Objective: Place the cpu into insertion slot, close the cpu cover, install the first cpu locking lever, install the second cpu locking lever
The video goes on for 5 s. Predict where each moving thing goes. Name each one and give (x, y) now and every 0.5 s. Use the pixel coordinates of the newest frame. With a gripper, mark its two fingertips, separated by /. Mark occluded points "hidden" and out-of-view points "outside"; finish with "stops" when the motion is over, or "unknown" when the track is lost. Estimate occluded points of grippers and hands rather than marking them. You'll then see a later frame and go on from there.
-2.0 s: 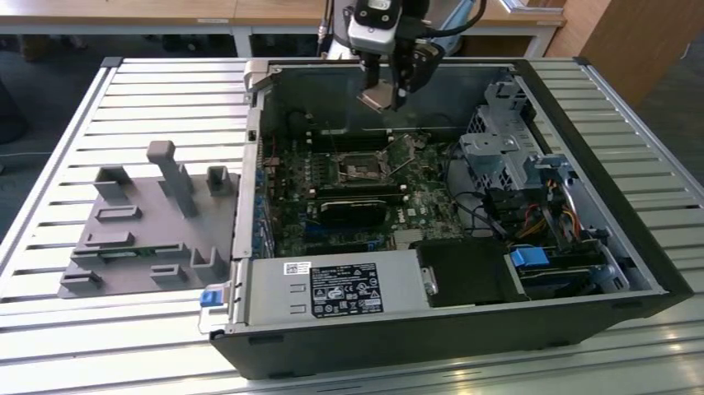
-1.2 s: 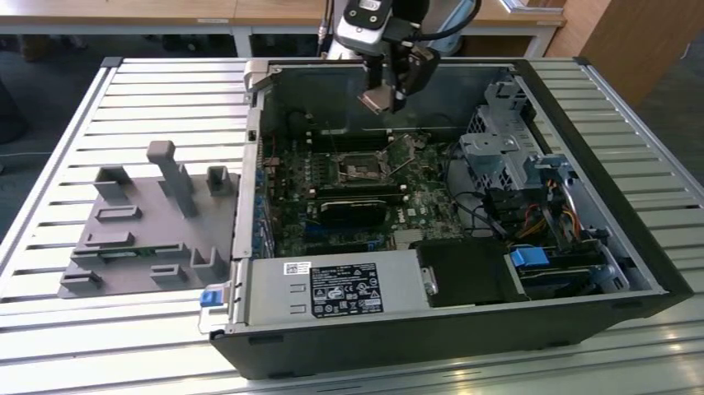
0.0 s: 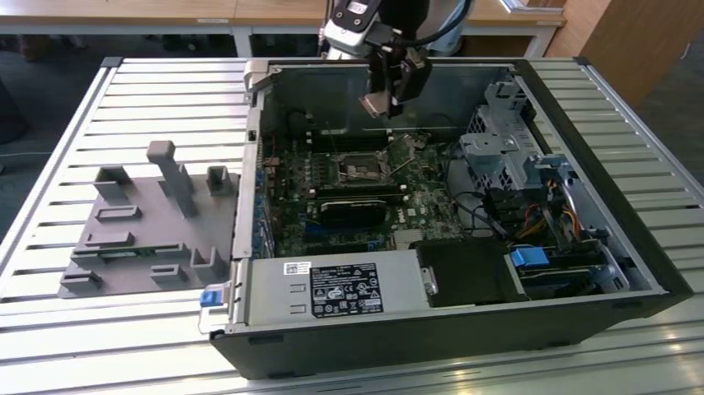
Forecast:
silver CPU chip: (378, 104) (378, 106) (377, 109) (377, 111) (376, 113) (376, 116) (375, 120) (374, 124) (373, 128) (371, 132) (368, 135)
gripper: (391, 123)/(376, 103) (390, 125)/(377, 105) (389, 128)/(378, 107) (388, 130)/(378, 110) (386, 134)/(376, 113) (386, 136)/(376, 115) (384, 140)/(377, 119) (383, 143)/(376, 122) (382, 147)/(376, 126) (380, 151)/(375, 130) (377, 154)/(371, 133)

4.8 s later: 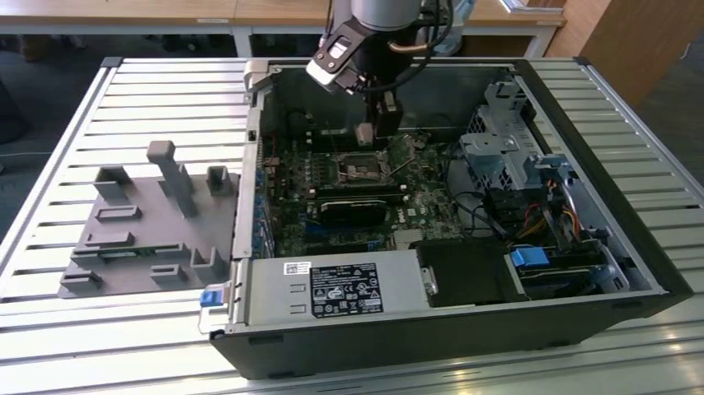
silver CPU chip: (368, 134) (367, 137) (366, 139) (365, 142) (365, 144) (364, 145) (364, 147) (364, 149) stops
gripper: (378, 153)/(372, 132) (375, 156)/(370, 135) (374, 159)/(368, 138) (373, 161)/(368, 141) (372, 164)/(367, 143) (372, 165)/(367, 145) (372, 167)/(367, 146) stops

